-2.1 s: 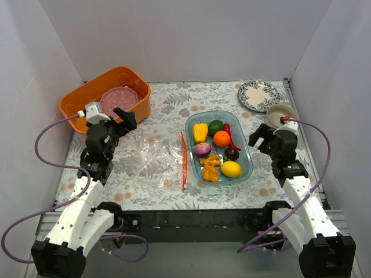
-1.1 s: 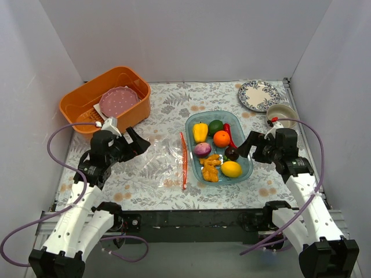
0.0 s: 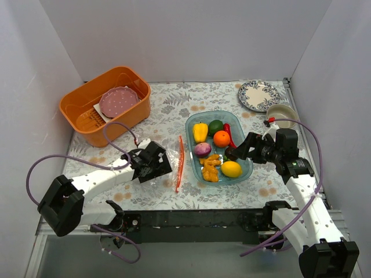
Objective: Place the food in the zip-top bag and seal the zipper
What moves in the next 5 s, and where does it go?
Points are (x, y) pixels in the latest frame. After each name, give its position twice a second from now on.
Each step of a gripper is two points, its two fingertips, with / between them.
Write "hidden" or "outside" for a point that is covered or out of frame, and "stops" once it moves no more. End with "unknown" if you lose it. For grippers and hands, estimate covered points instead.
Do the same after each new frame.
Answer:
clear zip-top bag with orange zipper: (157, 162) (153, 162) (153, 162) (153, 162) (153, 161) (153, 160) (156, 158) (161, 155) stops
robot's left gripper: (150, 177)/(168, 170) (152, 164)/(169, 158) (169, 165)/(184, 167) (170, 171)/(180, 172) (174, 171)/(177, 171) (174, 169)/(175, 169) (175, 163)/(176, 163) (180, 156)/(181, 156) (180, 157)/(181, 157) (180, 158)/(181, 157) (167, 153)/(168, 153)
robot's right gripper: (232, 151)/(245, 154) (232, 151)/(245, 154) (232, 152)/(245, 155) (232, 152)/(245, 155) (232, 153)/(245, 156) (232, 153)/(244, 156) (226, 152)/(237, 154) (202, 155)/(211, 155) (186, 152)/(194, 152) (182, 151)/(186, 151) (183, 155)/(183, 155)

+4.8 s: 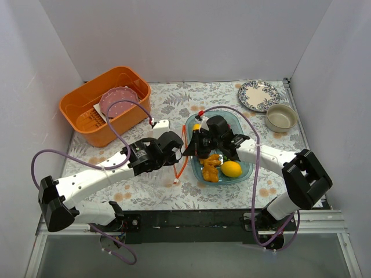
robot's left gripper: (172, 156)/(173, 156) (165, 152)/(166, 152) (175, 153)/(181, 152) (179, 162)/(186, 162) (171, 165)/(179, 165) (172, 165)/(174, 165) (164, 163)/(165, 163) (165, 164)/(166, 163) (169, 162)/(171, 162) (173, 163)/(175, 163) (172, 163)/(174, 163)
robot's right gripper: (183, 154)/(183, 154) (183, 154)/(183, 154) (180, 154)/(180, 154) (180, 154)/(180, 154) (181, 153)/(181, 153) (182, 153)/(182, 153) (182, 154)/(182, 154) (184, 148)/(190, 147) (201, 167)/(214, 166) (205, 173)/(218, 171) (205, 172)/(217, 170)

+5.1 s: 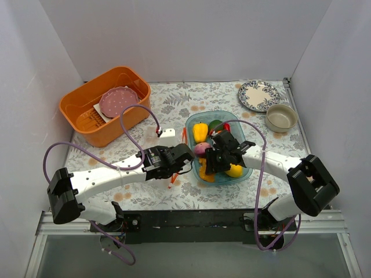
orange-brown ginger root: (208, 168) (206, 167) (206, 167) (206, 166) (207, 166) (207, 165) (205, 162) (202, 154) (199, 148) (194, 149) (189, 152)
yellow lemon: (232, 169) (228, 175) stops
robot's left gripper: (172, 163)/(174, 163) (171, 163)/(174, 163) (171, 168)/(181, 168) (173, 169)/(183, 170) (172, 169)/(178, 169) (172, 167)/(173, 167) (172, 159)/(173, 159) (174, 159)/(175, 159) (179, 159)/(180, 159) stops
robot's right gripper: (206, 173)/(214, 171) (208, 170)/(208, 170) (210, 169)/(210, 169) (210, 169)/(210, 169) (210, 168)/(210, 168) (210, 168)/(210, 168) (210, 164)/(210, 164) (209, 158)/(209, 158) (200, 152)/(200, 152) (193, 153)/(193, 153) (193, 157)/(193, 157)

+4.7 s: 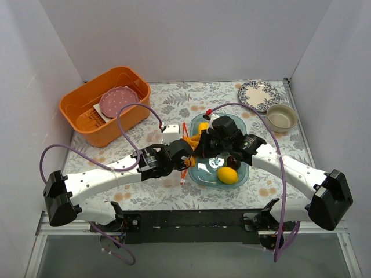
clear zip-top bag with orange zipper: (165, 154) (168, 152) (169, 152) (169, 152) (170, 153) (164, 149) (158, 151) (158, 155) (158, 156) (160, 157) (161, 158)
orange-brown ginger root: (192, 149) (186, 154) (173, 158) (165, 159) (163, 161) (156, 157) (151, 158) (150, 163) stops
robot's left gripper: (180, 158)/(181, 158) (180, 155)/(181, 155) (180, 154)/(181, 154) (178, 154)/(179, 154) (178, 154)/(179, 154) (145, 151)/(146, 150) (158, 151)/(159, 151) (160, 160)/(161, 159) (165, 159)/(166, 159) (168, 159)/(169, 159) (169, 160)/(170, 160)
robot's right gripper: (194, 154)/(194, 154) (190, 157)/(190, 157) (185, 157)/(193, 155) (193, 153)/(201, 152) (188, 154)/(193, 153) (186, 140)/(186, 140) (181, 153)/(181, 153) (187, 150)/(203, 147) (213, 168)/(232, 165) (217, 175)/(235, 170) (215, 176)/(231, 171)

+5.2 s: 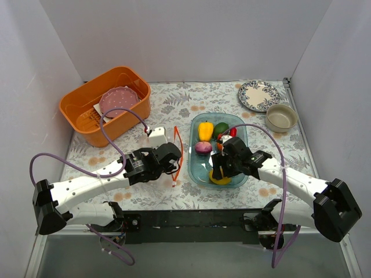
clear zip-top bag with orange zipper: (161, 158) (161, 158) (161, 158) (161, 157) (161, 157) (161, 157) (162, 157) (163, 157) (165, 158) (167, 158) (169, 159)
yellow lemon: (220, 177) (215, 176) (214, 174) (213, 172) (212, 172) (212, 172) (206, 166) (197, 158) (188, 151) (179, 155) (171, 159)
robot's right gripper: (213, 176)/(226, 172) (209, 175)/(221, 171) (208, 172)/(221, 170) (203, 167)/(219, 165) (203, 167)/(217, 160) (205, 172)/(214, 167) (202, 162)/(213, 158) (186, 147)/(195, 145) (181, 148)/(189, 147) (181, 152)/(190, 151) (186, 150)/(199, 148)

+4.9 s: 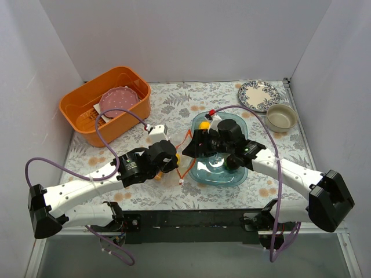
dark purple mangosteen: (231, 163) (232, 163) (233, 163) (233, 163) (230, 167) (229, 168) (228, 168) (227, 169) (226, 171) (225, 174) (224, 175)
robot's right gripper: (183, 152)/(195, 149) (207, 145)/(225, 145) (220, 158)/(240, 158) (223, 159)/(239, 159) (222, 162)/(236, 161) (219, 163)/(237, 162) (219, 164)/(236, 164) (219, 166)/(234, 166) (217, 167)/(234, 166) (219, 166)/(228, 165) (215, 167)/(233, 165)

